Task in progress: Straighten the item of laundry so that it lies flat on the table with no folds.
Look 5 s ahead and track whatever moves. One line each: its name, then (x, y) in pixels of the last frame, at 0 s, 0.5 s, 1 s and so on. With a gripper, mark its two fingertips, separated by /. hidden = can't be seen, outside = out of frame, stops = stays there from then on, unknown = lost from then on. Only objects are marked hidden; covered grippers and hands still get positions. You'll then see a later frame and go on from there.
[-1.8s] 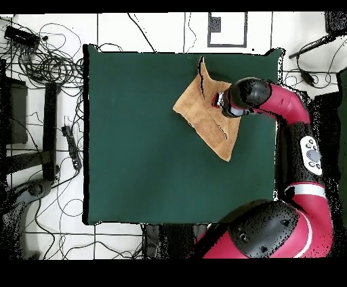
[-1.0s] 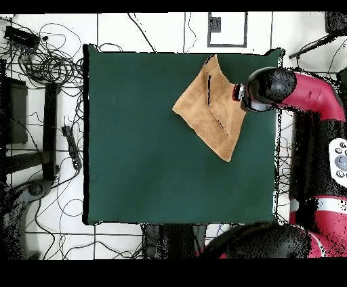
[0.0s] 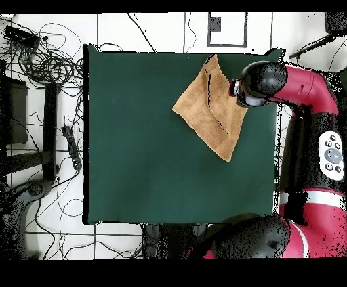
gripper: (236, 92)/(248, 93) (235, 97)/(245, 99) (234, 101)/(244, 103) (235, 100)/(245, 103) (235, 100)/(245, 103) (236, 100)/(246, 102) (237, 100)/(247, 102) (237, 100)/(247, 103) (237, 101)/(247, 103) (243, 101)/(243, 101) (243, 101)/(243, 101)

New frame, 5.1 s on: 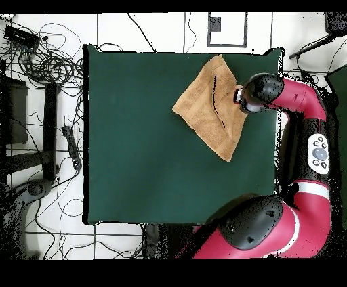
orange towel: (216, 106) (224, 106) (245, 109) (249, 111) stops
gripper: (243, 101)/(243, 101) (256, 105)/(256, 105) (288, 115)/(288, 115) (288, 117)/(288, 117) (280, 118)/(280, 118) stops

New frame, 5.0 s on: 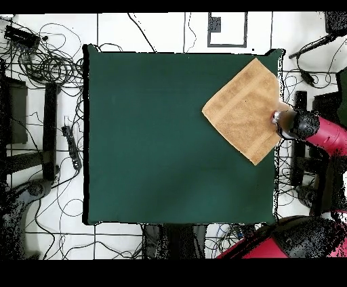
gripper: (279, 118)/(279, 118) (278, 117)/(288, 120) (276, 118)/(286, 120) (277, 118)/(286, 120) (280, 115)/(290, 118) (293, 108)/(304, 111) (298, 105)/(309, 108) (300, 103)/(311, 106) (295, 100)/(306, 103) (271, 91)/(283, 93) (248, 85)/(259, 86)

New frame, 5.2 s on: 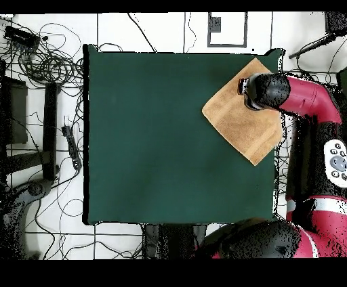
orange towel: (250, 111) (250, 111) (250, 111) (250, 111) (250, 111) (252, 108) (254, 105) stops
gripper: (247, 85)/(258, 86) (247, 88)/(258, 89) (243, 92)/(254, 93) (243, 93)/(253, 94) (237, 98)/(248, 99) (239, 95)/(249, 97) (245, 88)/(255, 90) stops

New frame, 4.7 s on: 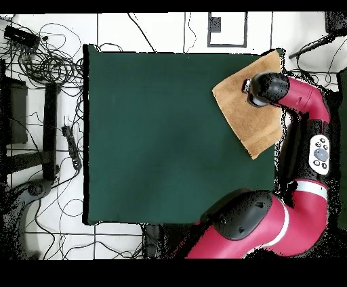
orange towel: (255, 103) (255, 103) (255, 104) (254, 104) (253, 105) (252, 106) (252, 107) stops
gripper: (248, 87)/(258, 89) (246, 89)/(256, 90) (246, 88)/(256, 90) (245, 89)/(255, 90) (240, 93)/(250, 95) (233, 97)/(243, 98) (230, 99)/(240, 100) (221, 107)/(231, 108) (210, 113)/(220, 115) stops

